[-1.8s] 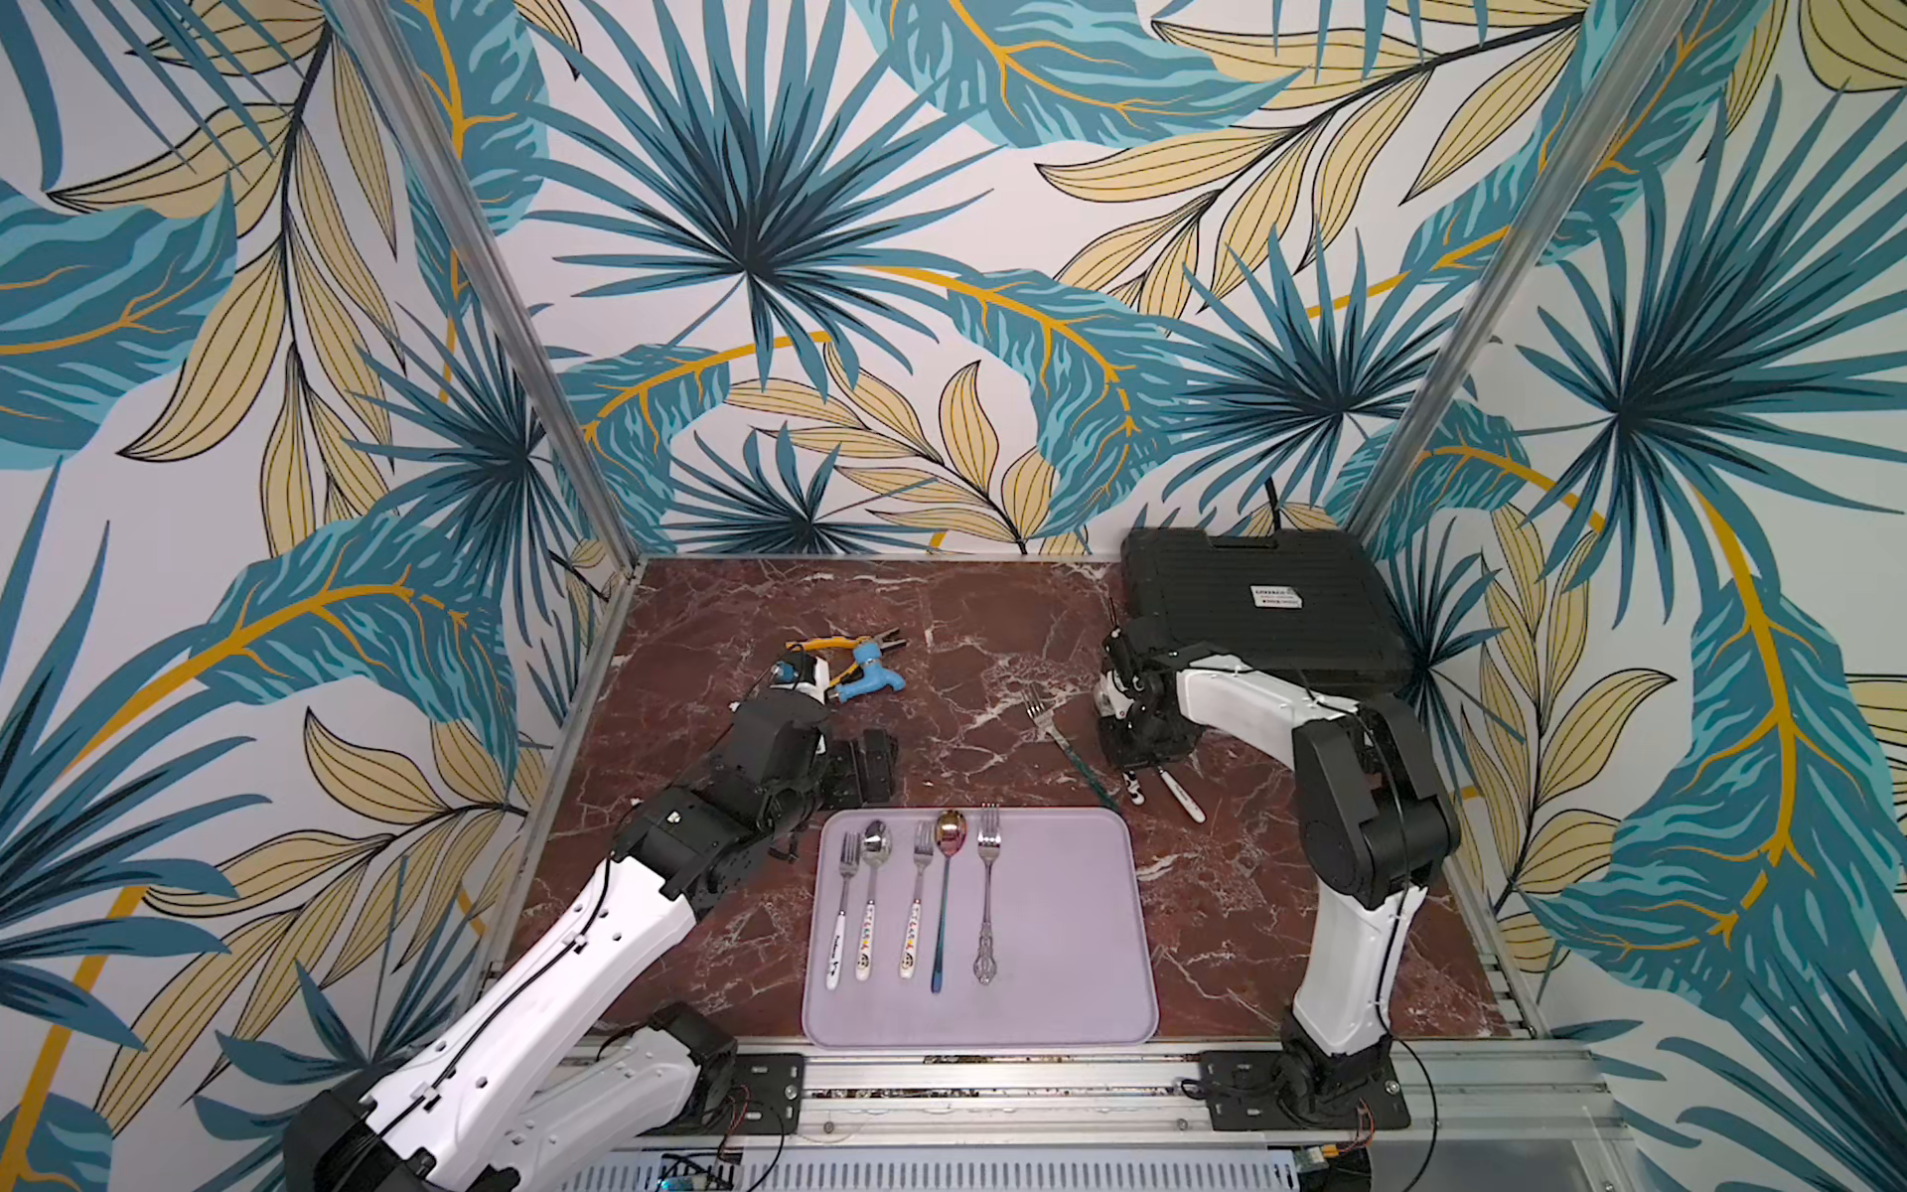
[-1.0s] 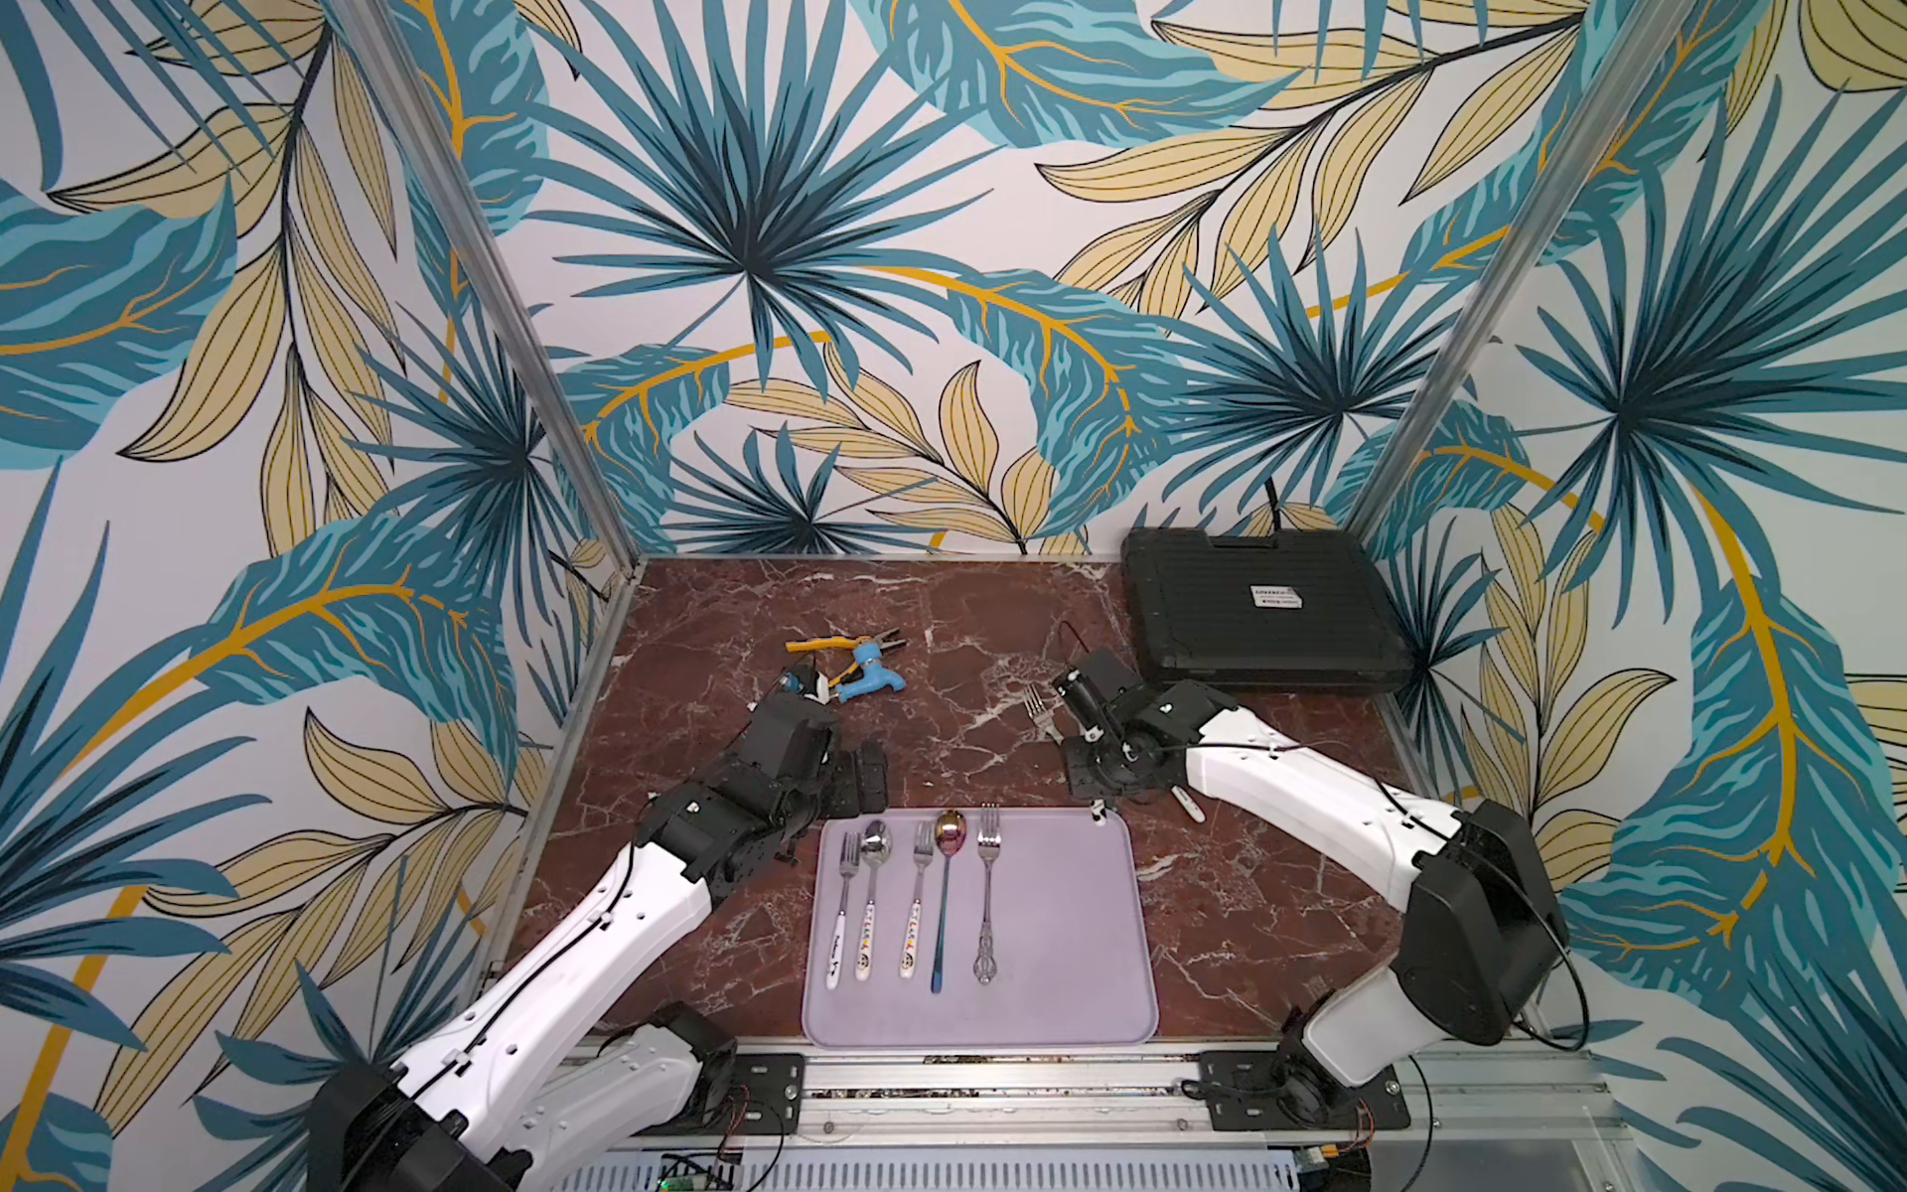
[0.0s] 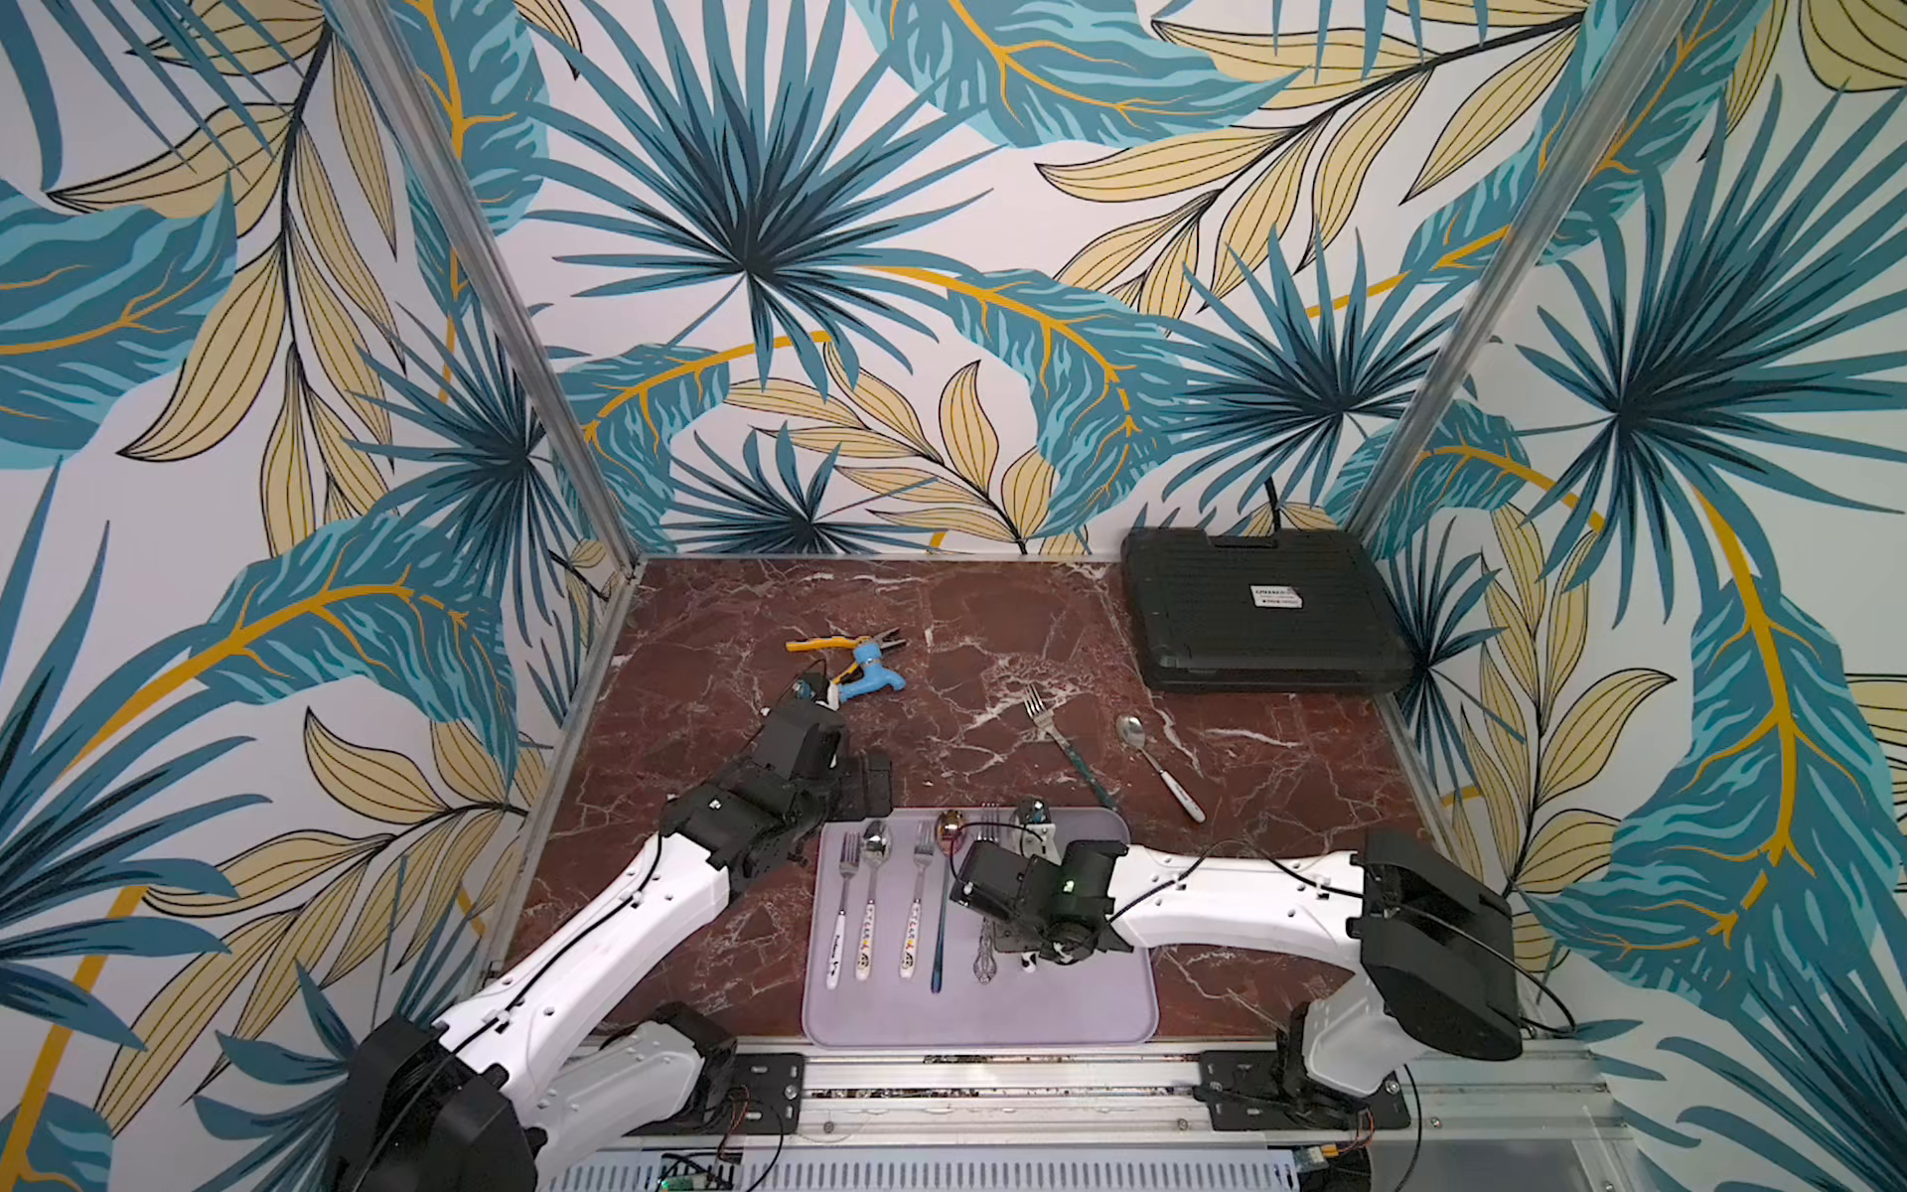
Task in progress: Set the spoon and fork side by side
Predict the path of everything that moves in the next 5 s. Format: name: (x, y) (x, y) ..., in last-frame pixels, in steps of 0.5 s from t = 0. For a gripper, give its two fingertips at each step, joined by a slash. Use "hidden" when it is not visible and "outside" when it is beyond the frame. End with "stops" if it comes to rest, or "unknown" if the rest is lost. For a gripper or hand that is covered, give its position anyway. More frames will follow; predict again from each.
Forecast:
robot's right gripper: (1020, 914)/(1028, 914) (1014, 918)/(1023, 918) (1006, 926)/(1014, 926) (1006, 922)/(1015, 922) (1003, 921)/(1027, 922) (1003, 897)/(1043, 899) (1081, 797)/(1125, 800) (1067, 758)/(1103, 754) (1060, 771)/(1090, 765) (1074, 761)/(1083, 759) (1087, 749)/(1088, 748)

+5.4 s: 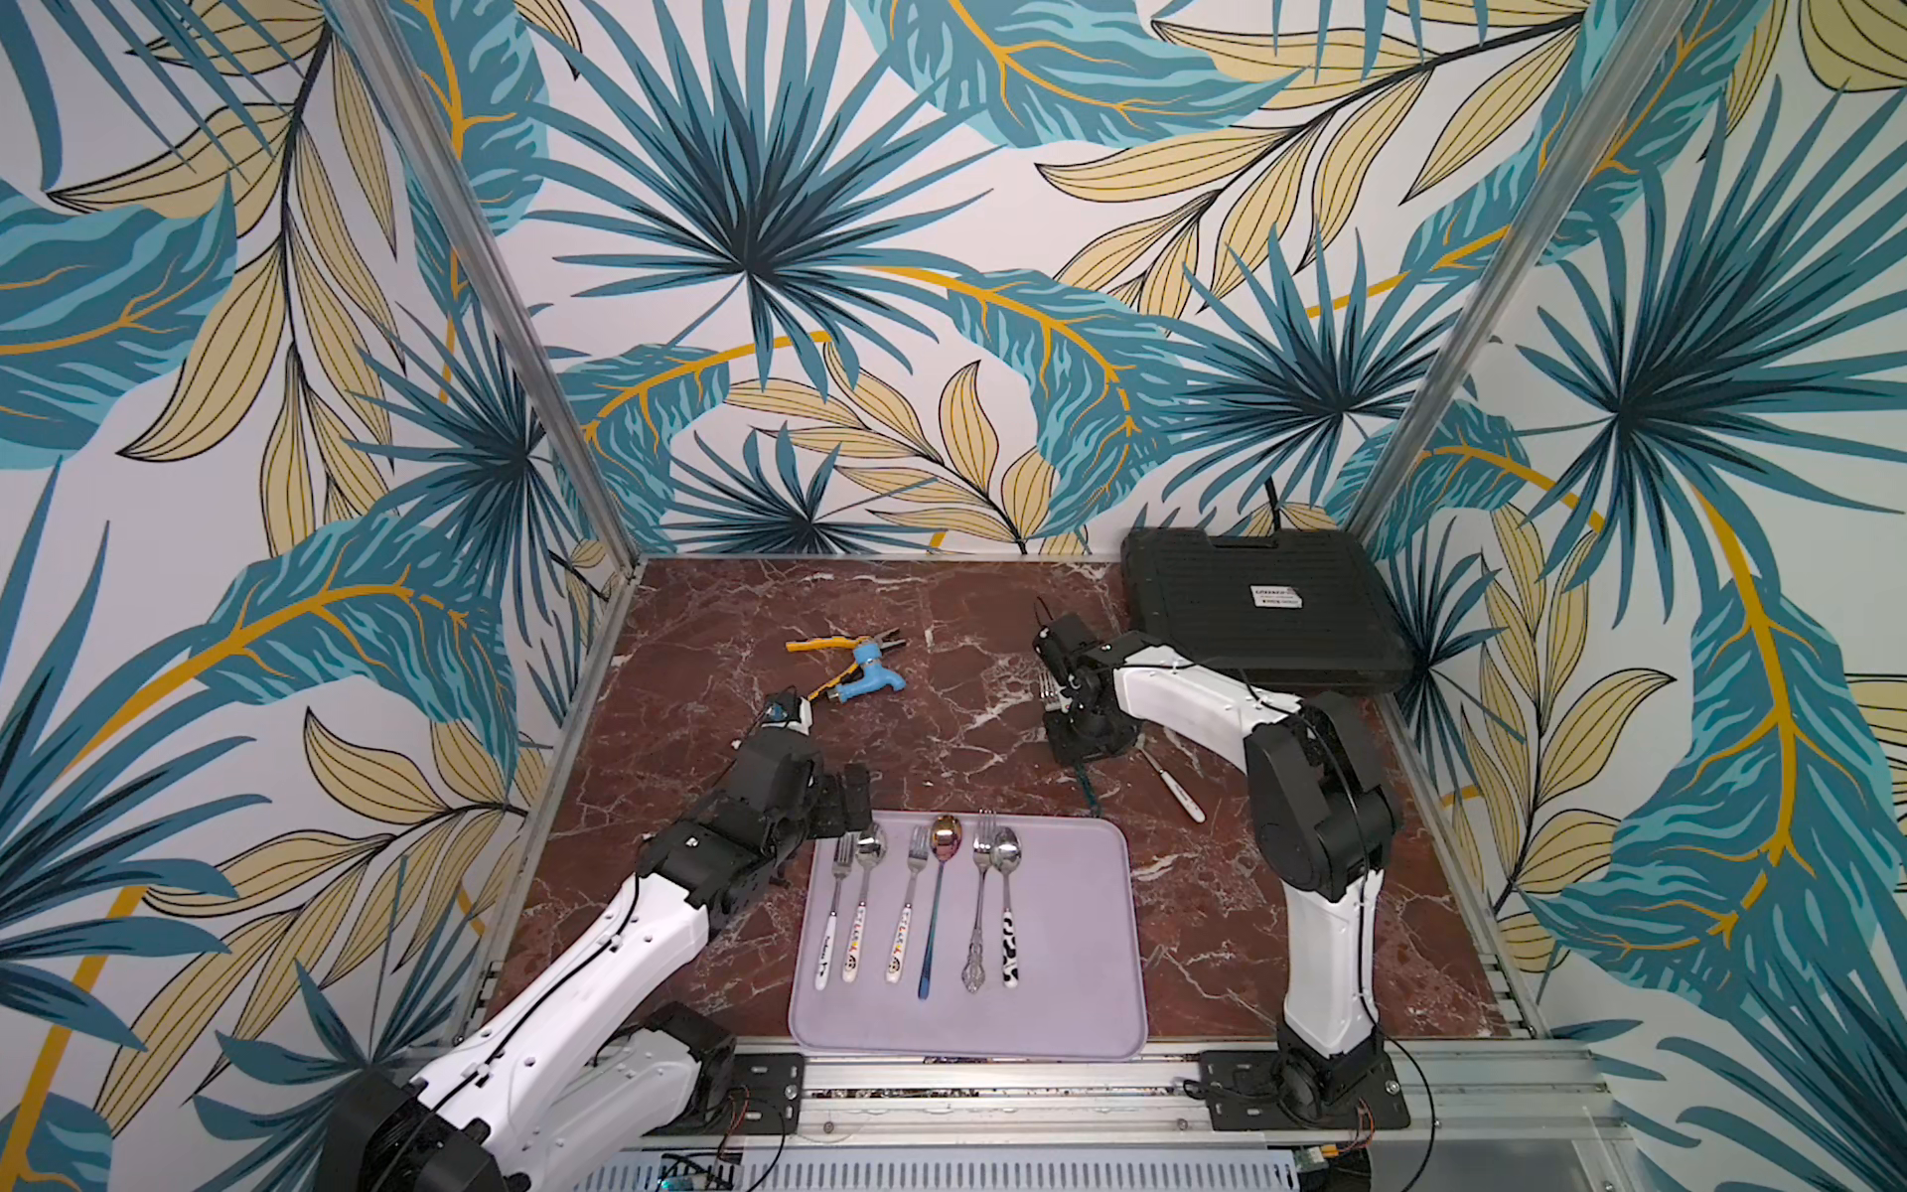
fork with teal handle: (1073, 751) (1067, 754) (1089, 729) (1088, 805) (1063, 888) (1057, 904) stops
robot's right gripper: (1068, 757)/(1096, 751) (1069, 760)/(1076, 759) (1089, 730)/(1096, 728) (1087, 800)/(1094, 800) (1060, 895)/(1067, 895) (1050, 919)/(1057, 920) (1038, 915)/(1074, 918) (1052, 861)/(1111, 867) (1138, 784)/(1201, 790) (1158, 800)/(1209, 800) (1160, 804)/(1194, 805)

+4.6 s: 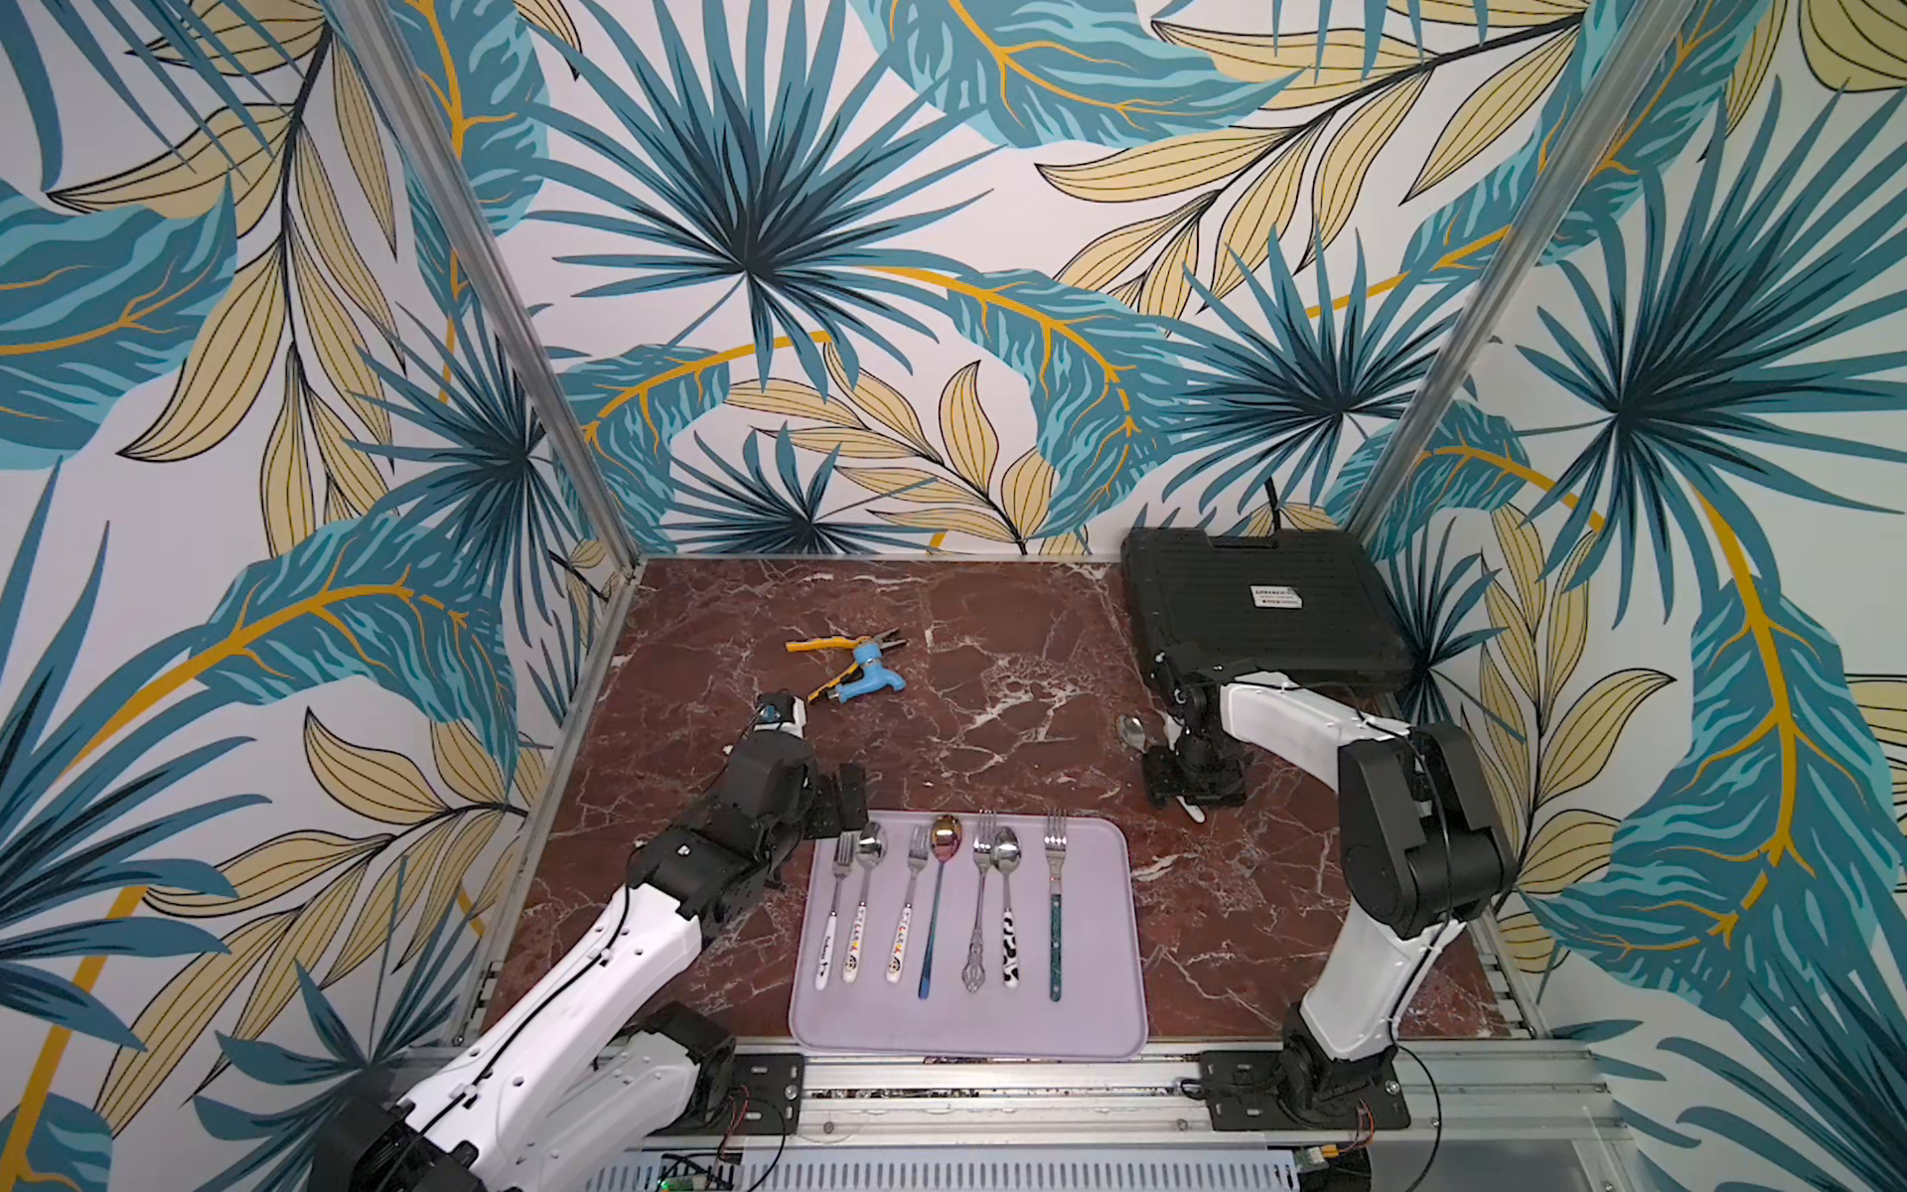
spoon with white handle: (1162, 769) (1159, 769) (1162, 765) (1160, 768) (1124, 825) (1088, 882) (1078, 897) stops
robot's right gripper: (1159, 804)/(1209, 805) (1160, 804)/(1191, 805) (1169, 802)/(1176, 802) (1164, 800)/(1171, 800) (1129, 865)/(1136, 866) (1081, 930)/(1088, 930) (1065, 935)/(1073, 936) stops

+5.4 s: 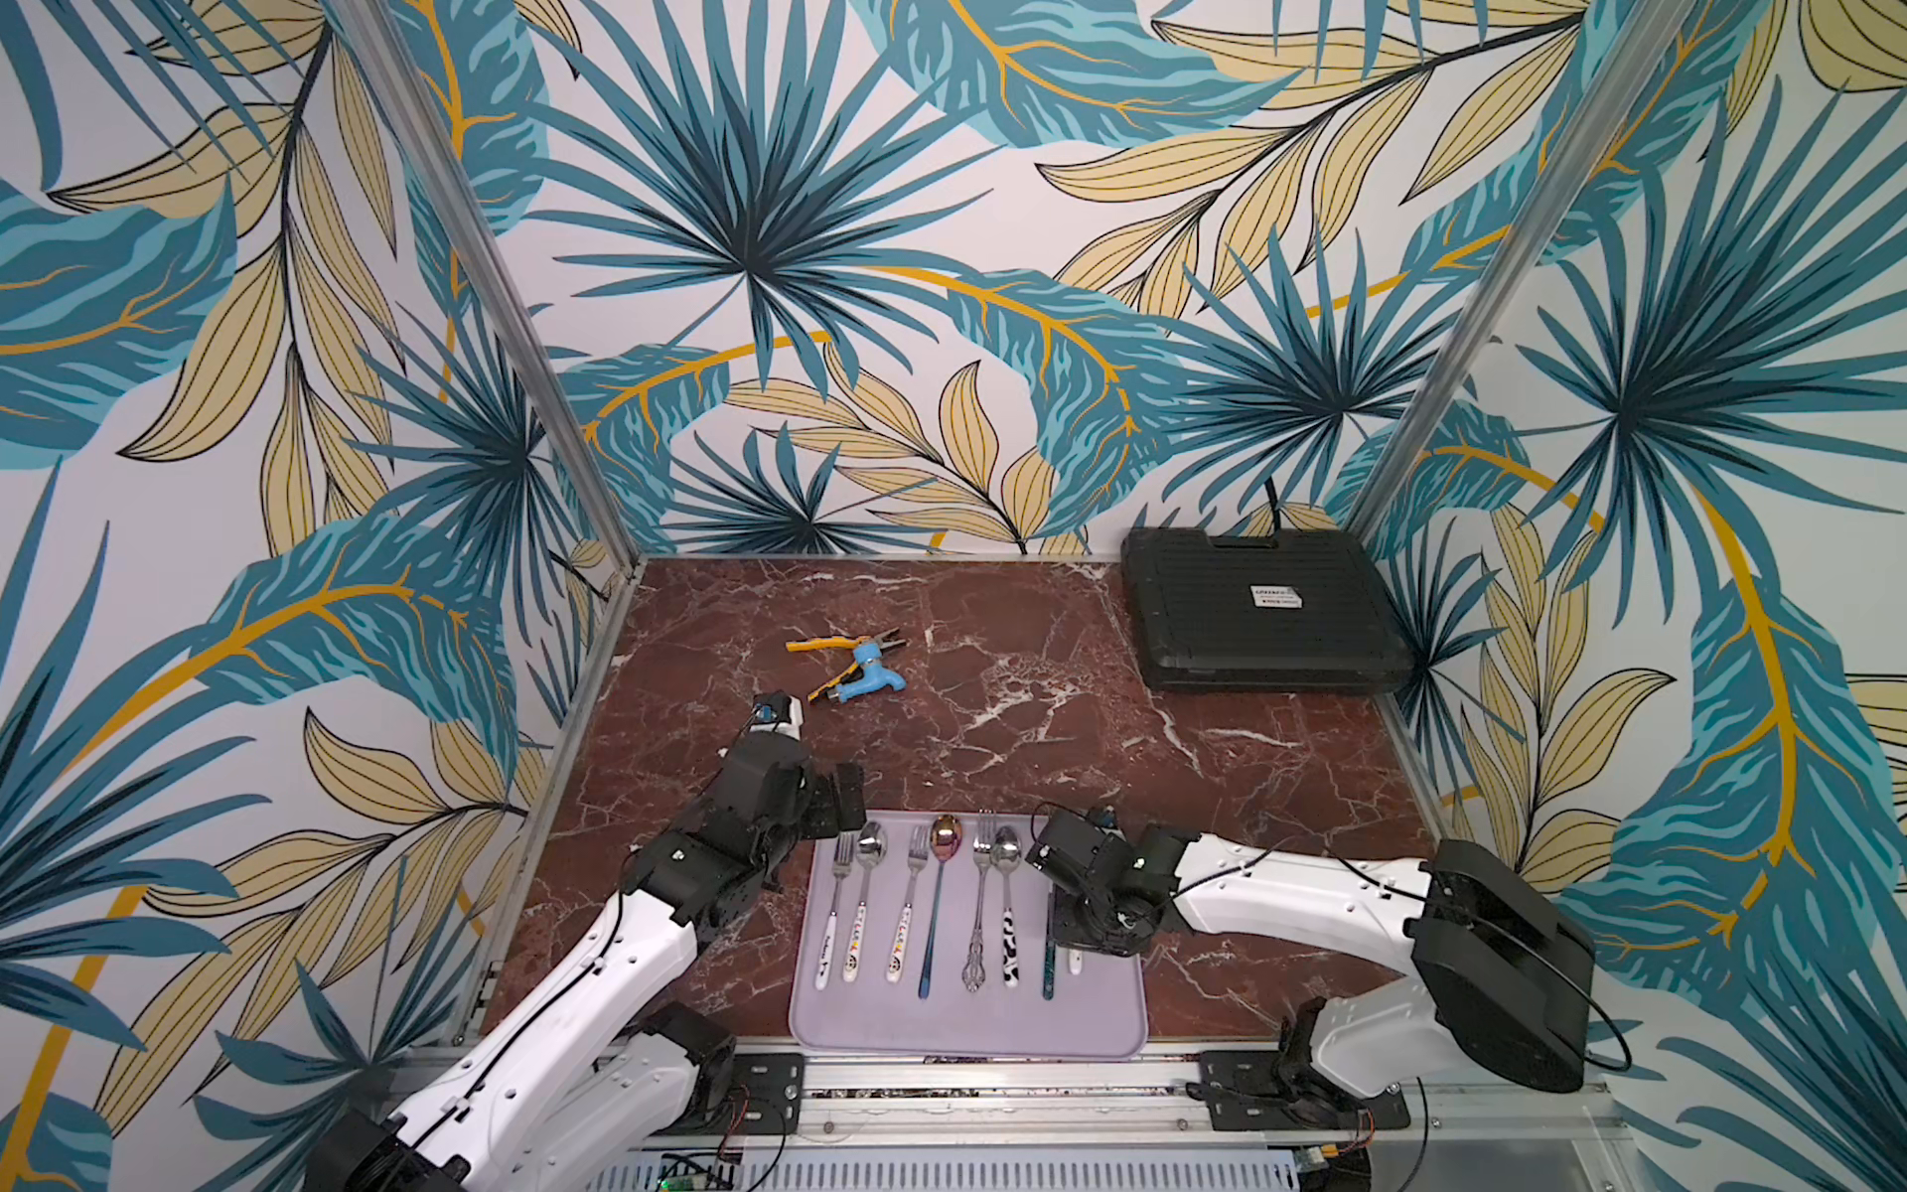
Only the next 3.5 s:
robot's left gripper: (781, 779)/(860, 772) (781, 779)/(860, 772) (780, 780)/(858, 773) (754, 753)/(836, 740) (695, 735)/(783, 727) (702, 741)/(780, 742) (709, 707)/(784, 709) (725, 710)/(798, 716)
robot's right gripper: (1068, 927)/(1078, 929) (1065, 928)/(1088, 932) (1063, 882)/(1124, 891) (1157, 775)/(1246, 775) (1266, 740)/(1354, 768) (1246, 729)/(1325, 752) (1224, 707)/(1298, 719) (1217, 706)/(1291, 717)

